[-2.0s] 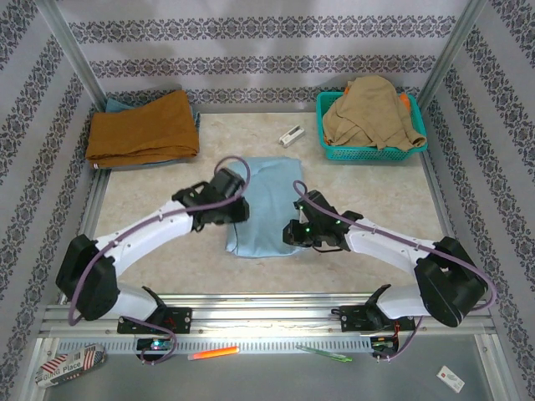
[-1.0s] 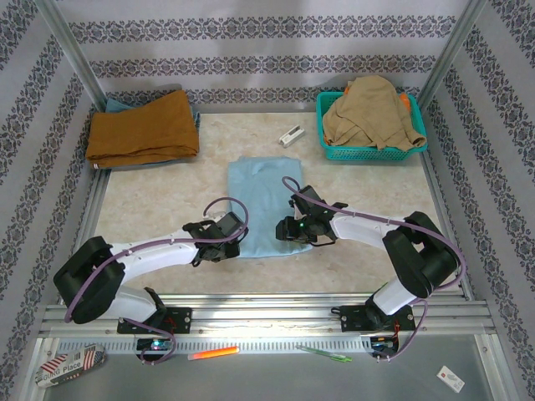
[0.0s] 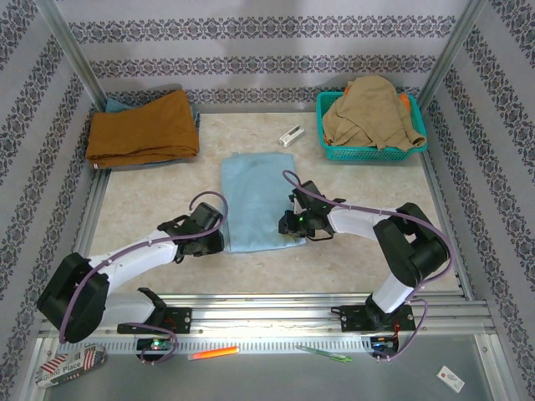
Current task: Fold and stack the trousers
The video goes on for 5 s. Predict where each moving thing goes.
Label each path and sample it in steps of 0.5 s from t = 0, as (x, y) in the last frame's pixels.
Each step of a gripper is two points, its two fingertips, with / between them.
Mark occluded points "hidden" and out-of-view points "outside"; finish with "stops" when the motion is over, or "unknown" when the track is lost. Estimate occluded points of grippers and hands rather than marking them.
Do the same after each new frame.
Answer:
robot's left gripper: (214, 244)/(219, 243) (200, 246)/(203, 245) (220, 251)/(227, 250) (214, 248)/(214, 248) (219, 246)/(227, 245) (219, 244)/(219, 244) (205, 244)/(205, 244) (226, 241)/(229, 241) (228, 243)/(236, 244) stops

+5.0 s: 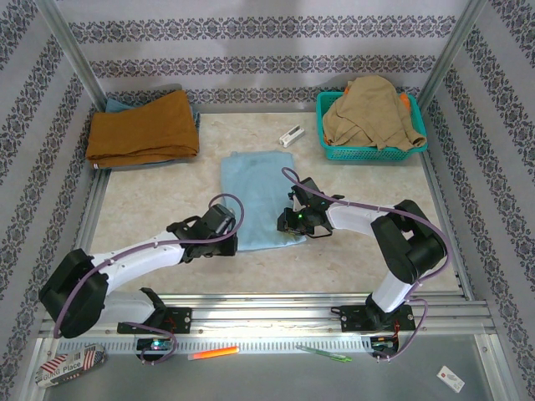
light blue trousers: (259, 201) (259, 201) (259, 201) (259, 201) (260, 200) (262, 200) (263, 200) (253, 208) (241, 218) (233, 224) (233, 224)
robot's left gripper: (232, 244)/(234, 245) (230, 252)/(230, 252) (225, 248)/(231, 249) (224, 251)/(234, 252) (229, 245)/(229, 245) (210, 251)/(210, 251) (204, 229)/(219, 228) (250, 168)/(254, 168) (216, 208)/(217, 207) (189, 223)/(209, 213) (164, 178)/(170, 170)
robot's right gripper: (281, 228)/(286, 229) (280, 228)/(286, 230) (280, 228)/(285, 229) (279, 228)/(286, 229) (279, 227)/(285, 229) (278, 226)/(284, 227) (276, 224)/(287, 226) (288, 241)/(290, 241) (296, 222)/(299, 223) (284, 203)/(291, 204) (288, 207)/(297, 209)

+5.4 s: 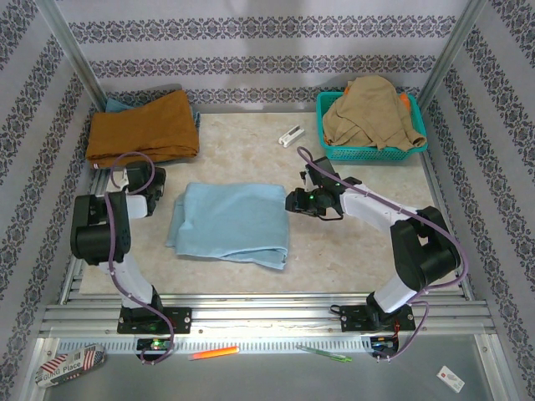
light blue trousers: (233, 224) (233, 224) (233, 224) (233, 224) (235, 225) (235, 226) (235, 226) (236, 226) (240, 224) (249, 220) (235, 203)
folded brown trousers: (145, 134) (145, 131) (146, 126) (150, 142) (171, 158) (176, 160) stops
folded blue jeans: (150, 136) (150, 135) (150, 132) (153, 146) (172, 162) (176, 165) stops
robot's left gripper: (159, 179)/(160, 172) (148, 165)/(148, 153) (148, 147)/(148, 143) (152, 164)/(152, 164) (181, 185)/(181, 184) (159, 192)/(175, 171) (171, 235)/(196, 220) (186, 233)/(193, 229) (191, 231)/(193, 230) (205, 219)/(208, 218) (216, 195)/(219, 195)
robot's right gripper: (288, 207)/(297, 209) (284, 205)/(296, 209) (282, 211)/(295, 214) (282, 209)/(294, 213) (292, 207)/(305, 210) (292, 219)/(309, 222) (277, 237)/(296, 238) (285, 237)/(294, 239) (279, 229)/(279, 229) (289, 225)/(289, 225) (300, 203)/(300, 203)

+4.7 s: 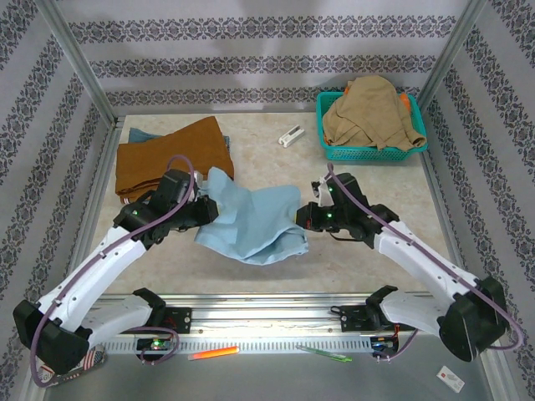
light blue trousers: (252, 219) (224, 192) (196, 166) (167, 140) (172, 149) (172, 149) (172, 149) (172, 149) (144, 119) stops
folded brown trousers: (176, 160) (176, 160) (176, 160) (176, 160) (176, 160) (176, 160) (176, 160) (176, 160) (145, 134) stops
folded blue jeans: (176, 165) (176, 165) (176, 165) (176, 165) (176, 165) (176, 165) (176, 165) (176, 165) (152, 140) stops
robot's left gripper: (213, 211)/(215, 210) (197, 175)/(200, 174) (139, 149)/(142, 147) (119, 151)/(121, 149) (118, 174)/(131, 159) (123, 159)/(148, 140) (200, 202)/(204, 201) (196, 193)/(196, 193) (160, 165)/(160, 165) (163, 169)/(163, 168) (128, 163)/(155, 148)
robot's right gripper: (295, 219)/(295, 219) (288, 180)/(288, 180) (232, 134)/(232, 134) (220, 135)/(220, 135) (224, 143)/(228, 145) (243, 133)/(253, 138) (281, 180)/(294, 183) (316, 184)/(329, 190) (326, 184)/(339, 191) (323, 170)/(339, 178) (343, 164)/(371, 172)

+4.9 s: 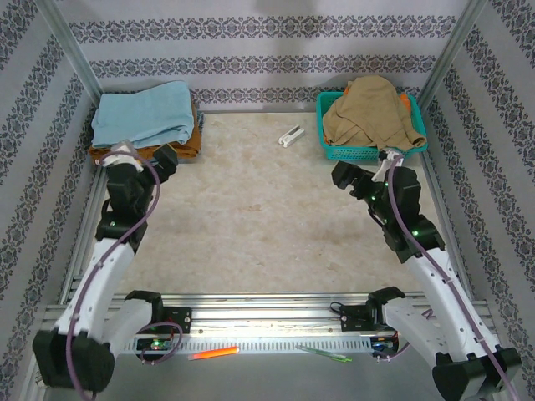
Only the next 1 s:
robot's left gripper: (140, 162)/(166, 147) (140, 210)/(170, 202) (151, 186)/(180, 183)
robot's right gripper: (339, 164)/(365, 173) (349, 178)/(380, 180) (342, 194)/(370, 193)

